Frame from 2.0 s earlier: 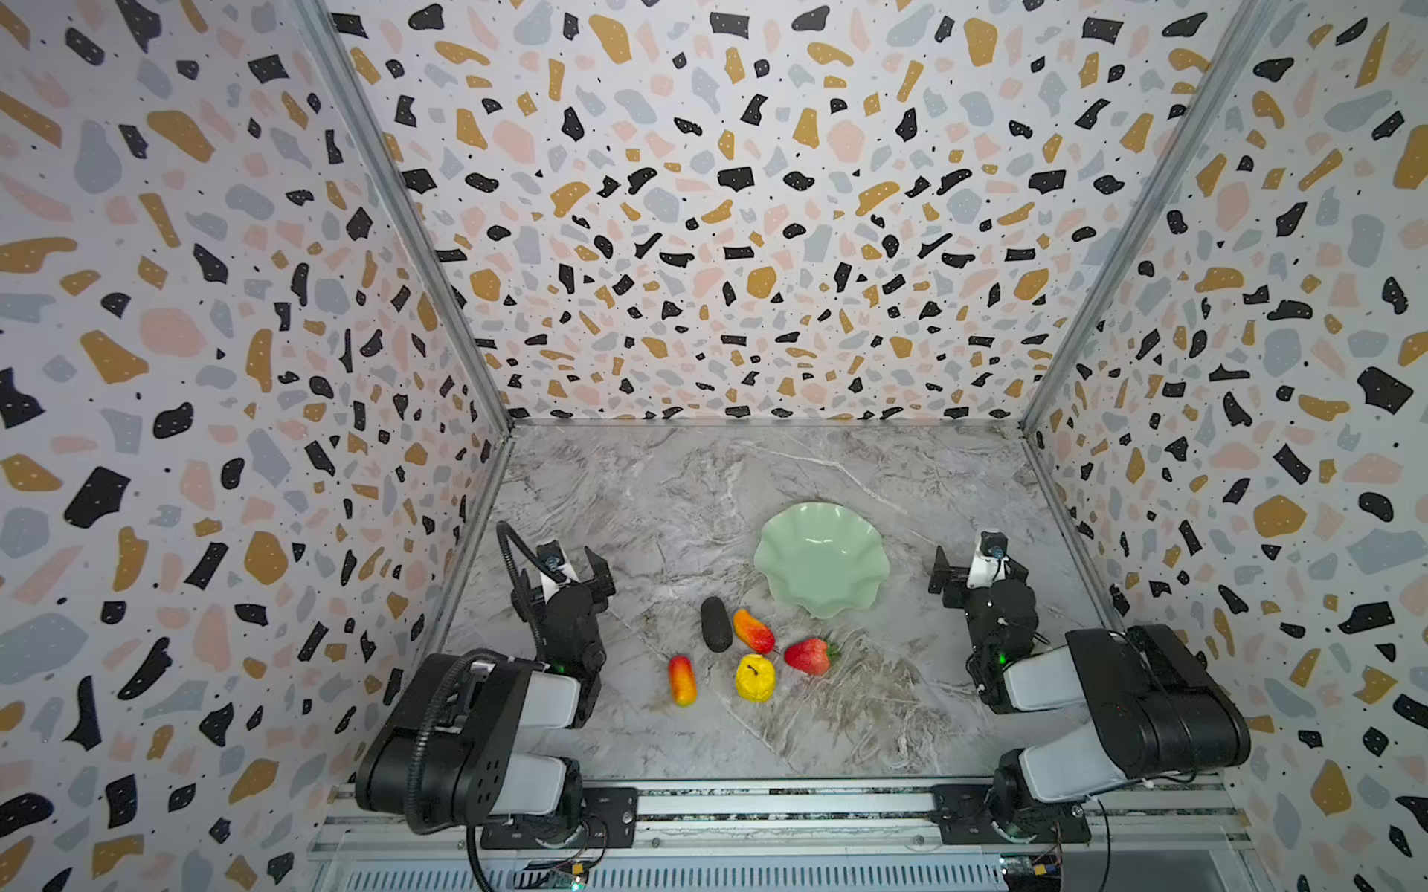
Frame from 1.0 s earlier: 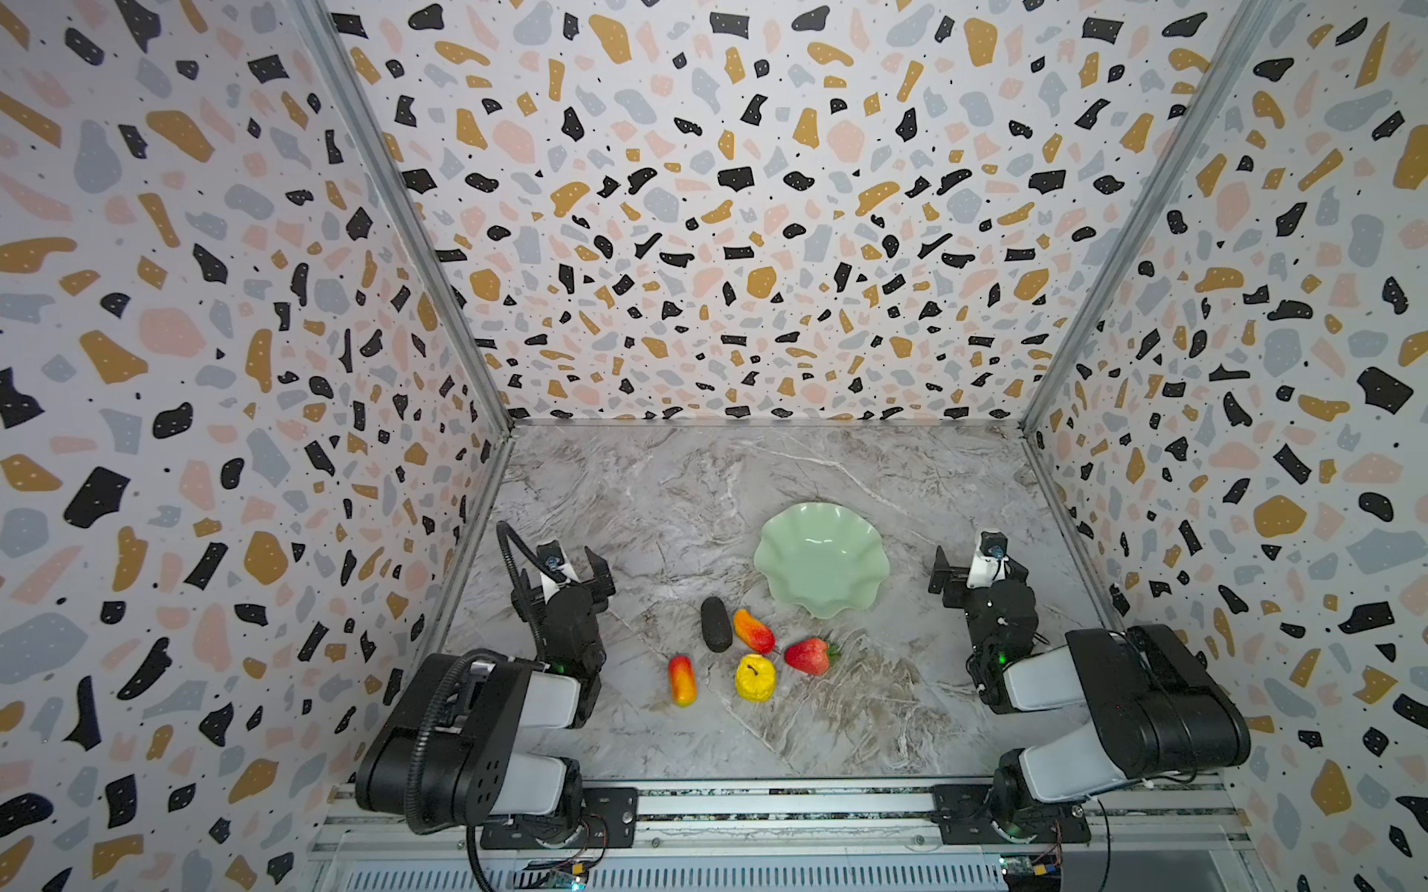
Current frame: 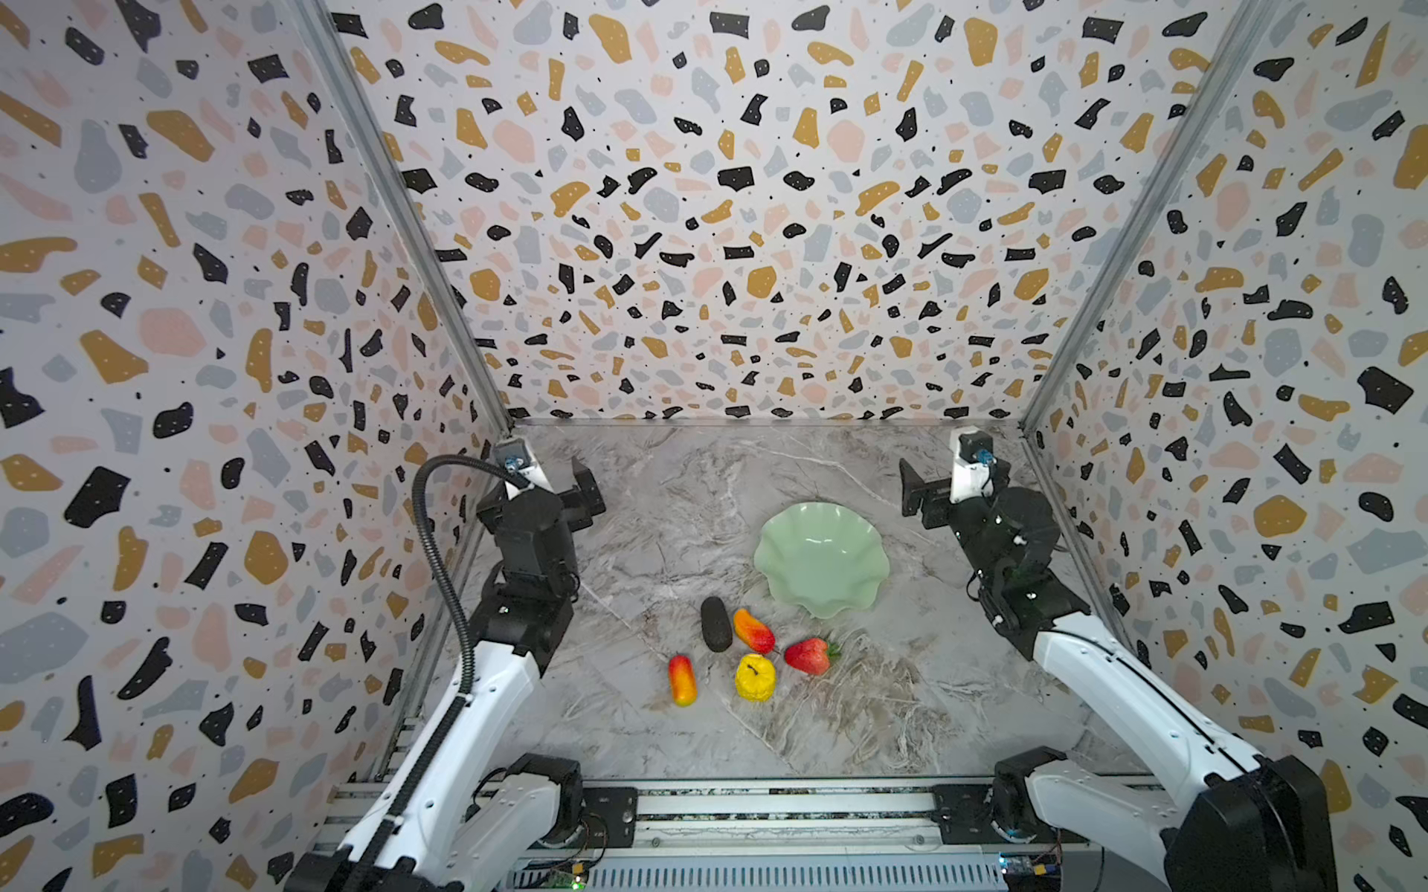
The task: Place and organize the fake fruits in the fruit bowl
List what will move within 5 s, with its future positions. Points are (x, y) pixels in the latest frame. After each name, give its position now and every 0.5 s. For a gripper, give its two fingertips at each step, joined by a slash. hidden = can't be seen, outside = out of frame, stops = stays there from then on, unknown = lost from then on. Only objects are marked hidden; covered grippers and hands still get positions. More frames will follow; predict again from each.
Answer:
yellow round fruit: (754, 678) (754, 678) (754, 678) (754, 678) (756, 678) (766, 654) (803, 554) (829, 547) (827, 547) (826, 544) hidden
left gripper: (495, 477)/(576, 459) (590, 512)/(623, 508) (614, 531)/(645, 524) stops
right gripper: (904, 459)/(995, 457) (777, 593)/(815, 627) (747, 685)/(785, 711) (744, 685)/(781, 708) (746, 683)/(780, 702) (756, 659)/(790, 679) (796, 558)/(829, 585) (819, 541)/(840, 564) (800, 539)/(823, 564) (779, 531)/(803, 560) (701, 605)/(732, 631)

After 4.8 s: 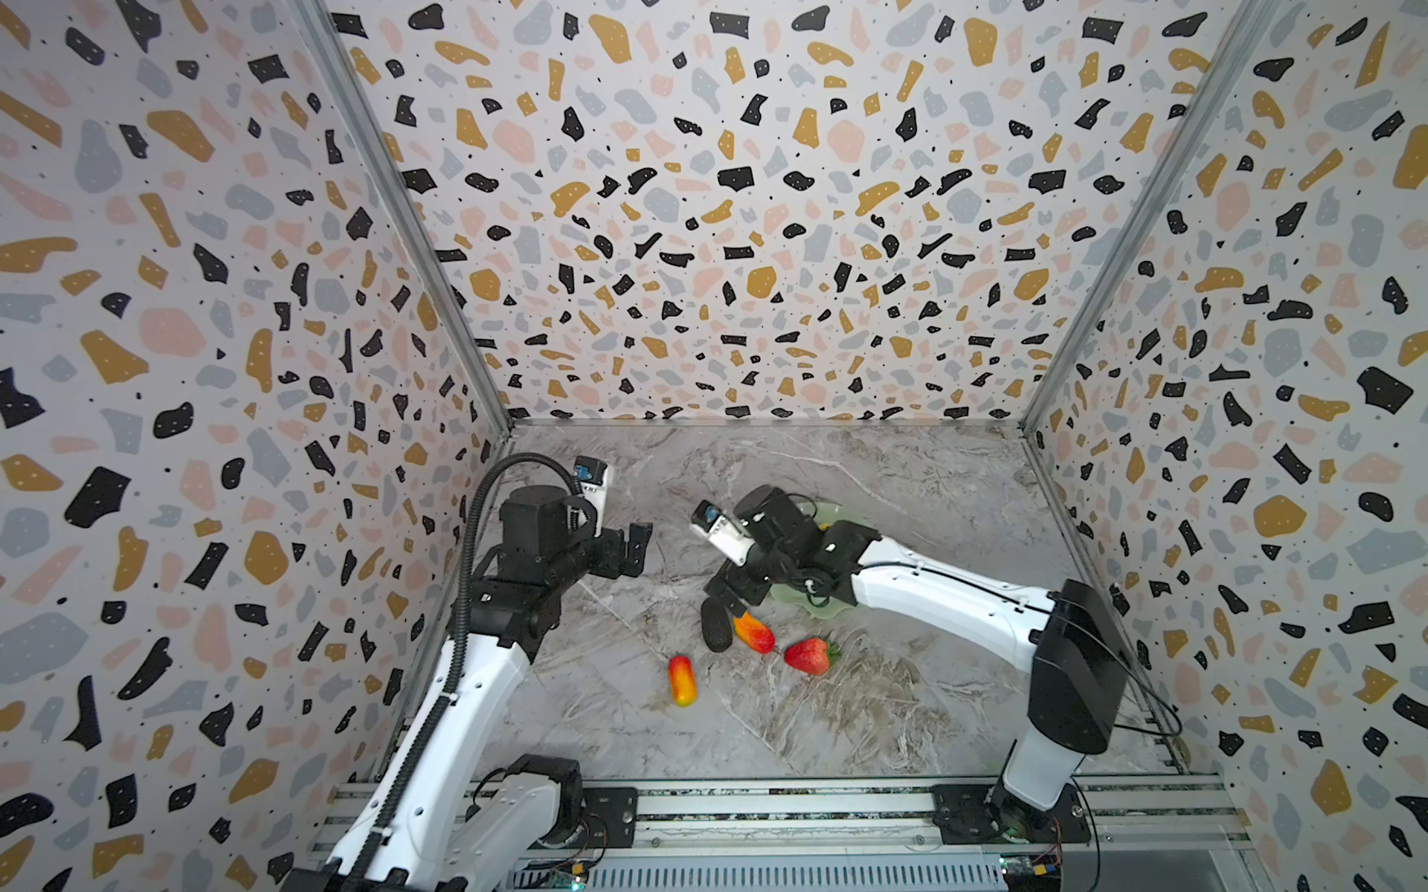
dark avocado: (716, 624) (716, 624) (714, 625) (711, 623) (743, 592) (799, 569) stops
right gripper: (707, 589)/(739, 615) (694, 624)/(725, 649) (692, 628)/(724, 653) (691, 620)/(726, 648) (725, 587)/(758, 617) (782, 565)/(804, 591) (779, 571)/(801, 598) (781, 574)/(806, 606) (777, 608)/(807, 641) (750, 656)/(783, 684) (726, 652)/(756, 680)

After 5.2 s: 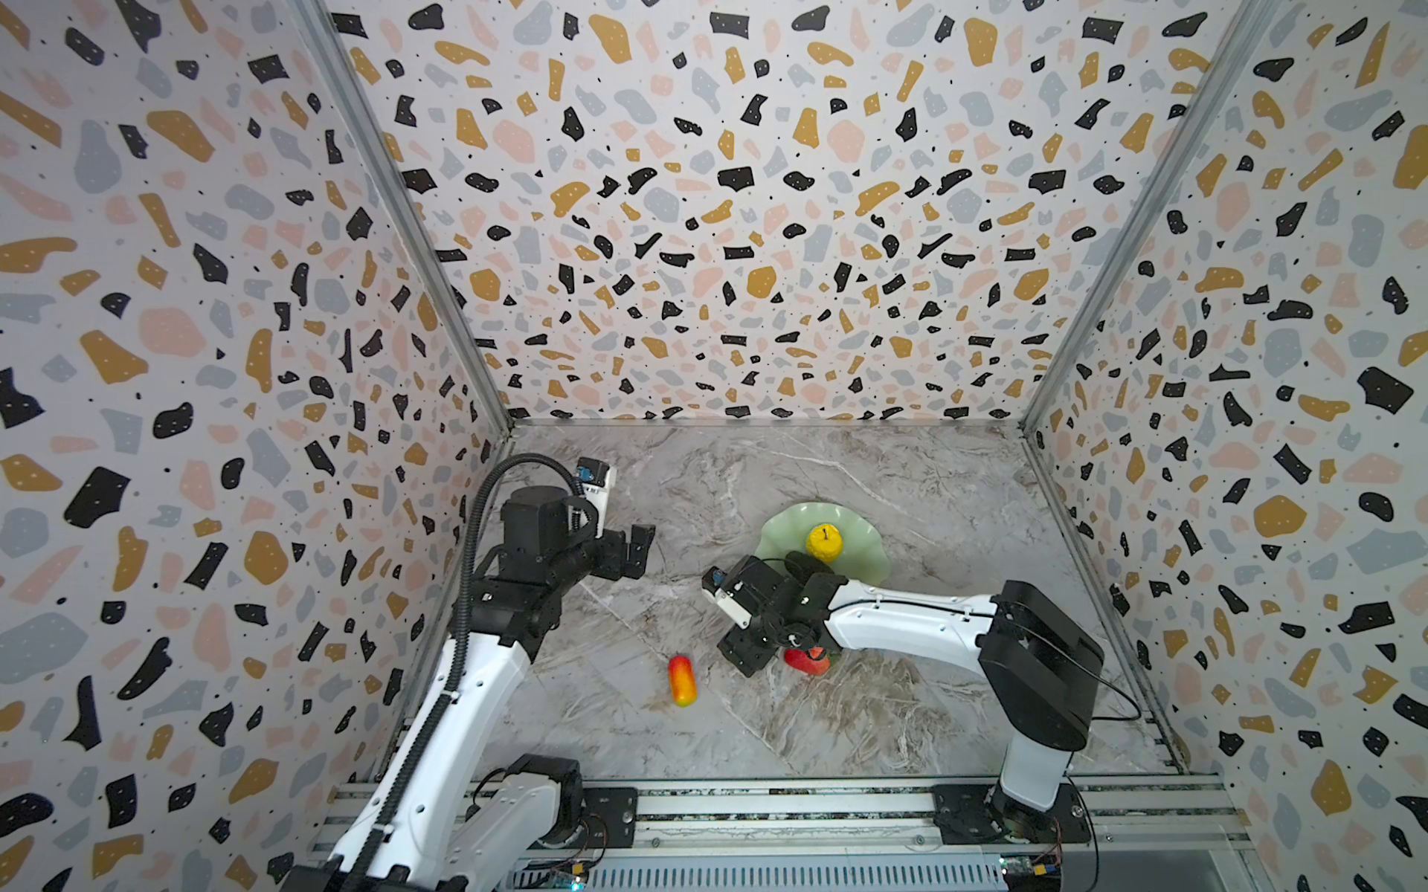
red-orange mango: hidden (746, 636) (747, 636) (744, 626) (788, 570) (857, 550) (859, 549) (859, 551) (857, 555) (849, 562) (848, 564)
right gripper: (718, 647)/(747, 676) (725, 639)/(753, 667) (730, 636)/(756, 662) (733, 626)/(760, 654) (779, 570)/(802, 603) (848, 542)/(858, 573) (850, 540)/(859, 571) (850, 542)/(857, 571) (848, 541)/(855, 572) (834, 534)/(843, 566) (761, 590)/(782, 621)

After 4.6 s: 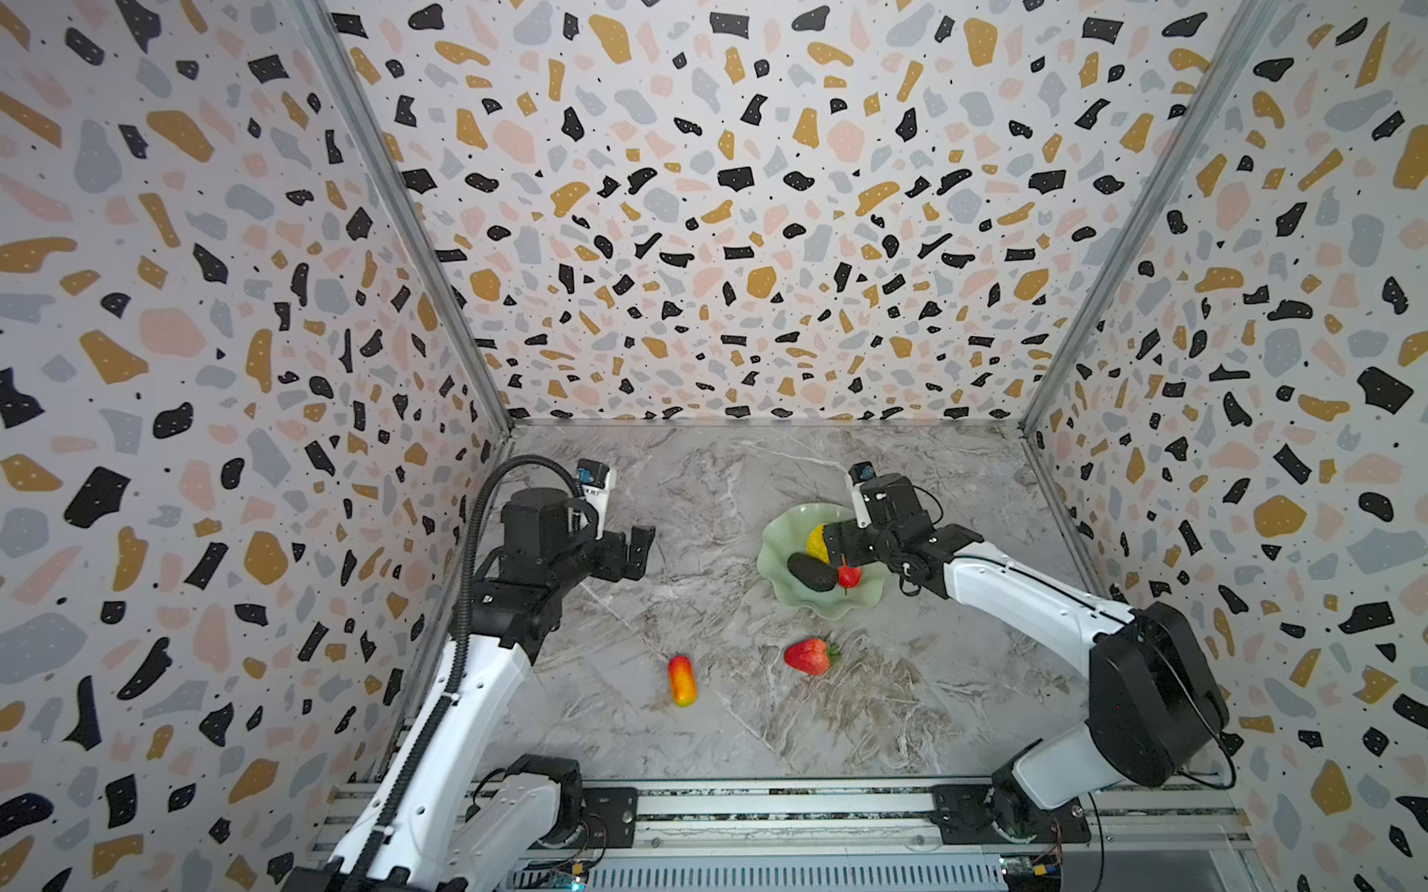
red-yellow mango: (681, 678) (681, 678) (681, 678) (681, 680) (685, 673) (697, 649) (750, 597) (788, 571) stops
right gripper: (826, 531)/(837, 564) (738, 612)/(761, 642) (675, 668)/(706, 696) (661, 679)/(690, 704) (669, 667)/(699, 691) (683, 639)/(716, 666) (736, 587)/(762, 616) (775, 560)/(795, 589) (777, 556)/(798, 587) (787, 571)/(811, 606) (805, 638)/(831, 673)

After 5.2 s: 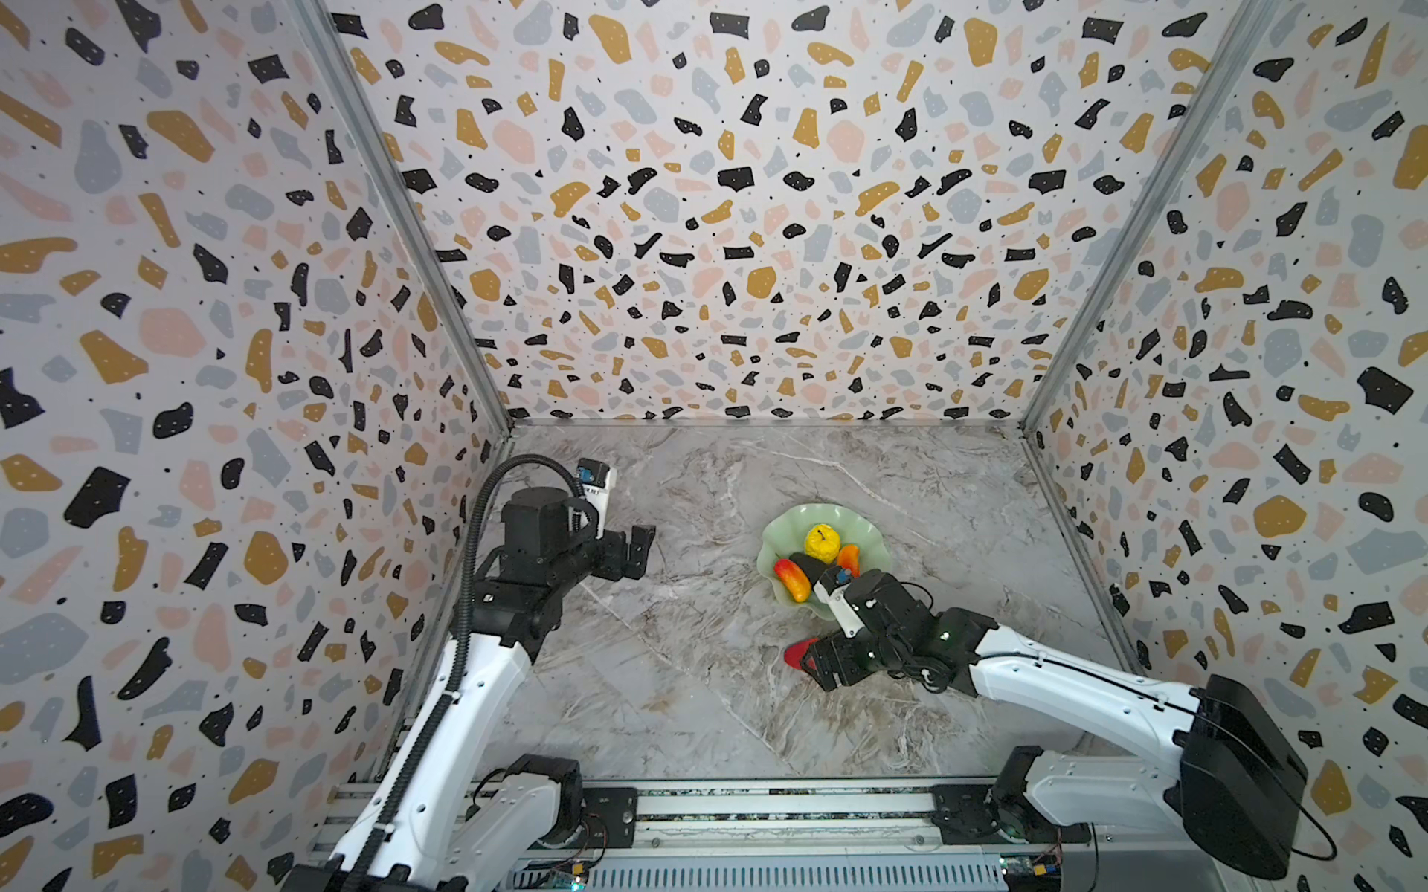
red strawberry: (808, 656) (808, 656) (803, 658) (803, 658) (806, 653) (801, 575) (828, 530) (809, 527) (800, 535) stops
right gripper: (803, 656)/(828, 689) (794, 651)/(814, 685) (794, 651)/(814, 682) (794, 660)/(812, 691) (797, 656)/(819, 685) (801, 586)/(837, 624) (820, 534)/(842, 565) (800, 528)/(821, 557) (791, 534)/(809, 563) (781, 531)/(801, 564) (857, 508)/(890, 520)

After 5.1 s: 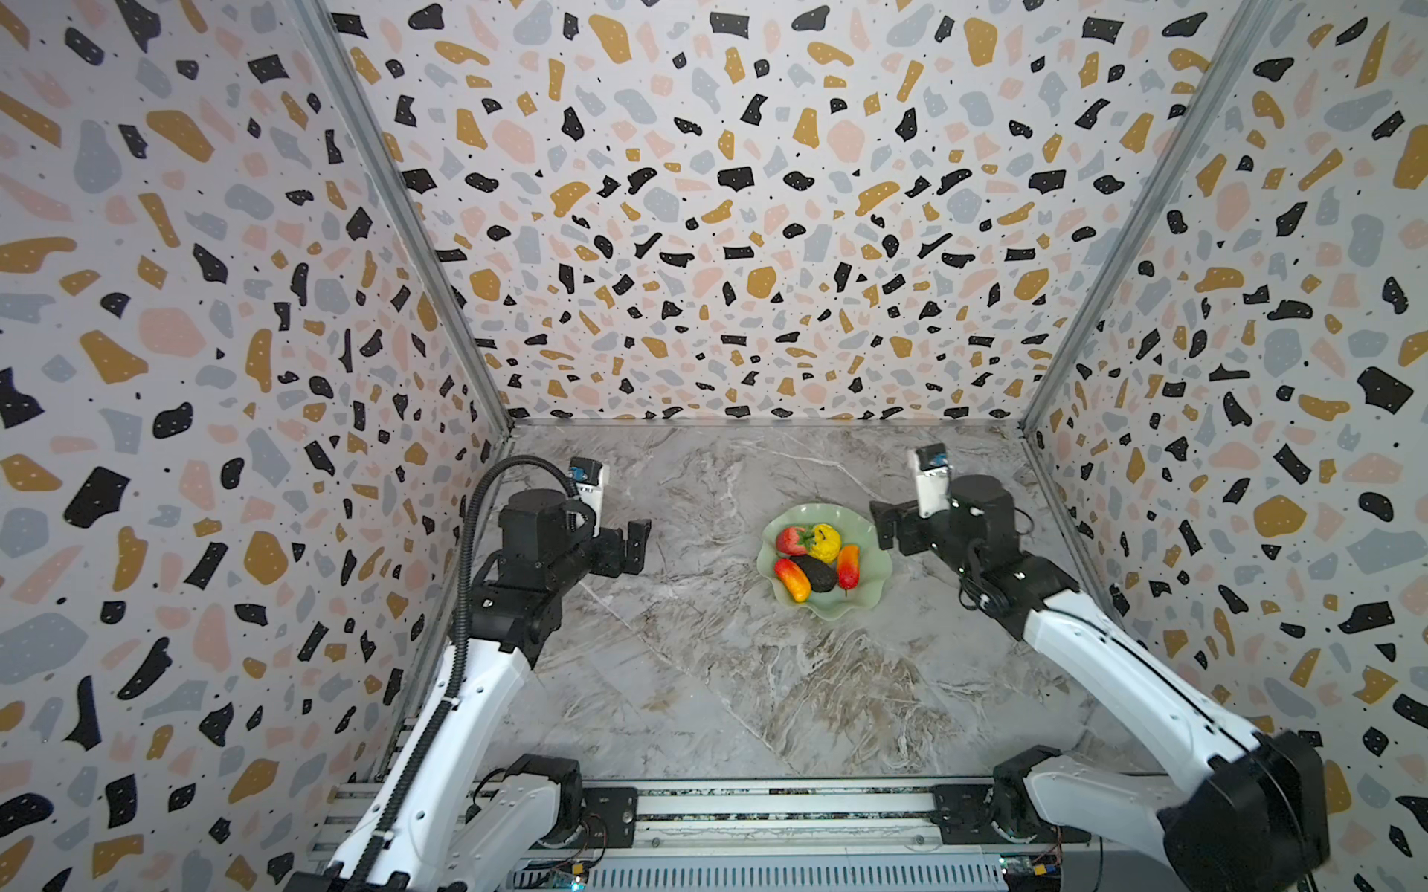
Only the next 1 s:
left gripper: (611, 531)/(643, 524) (535, 566)/(605, 546) (527, 571)/(591, 551)
right gripper: (872, 504)/(908, 511) (946, 557)/(1020, 569) (942, 546)/(1013, 557)

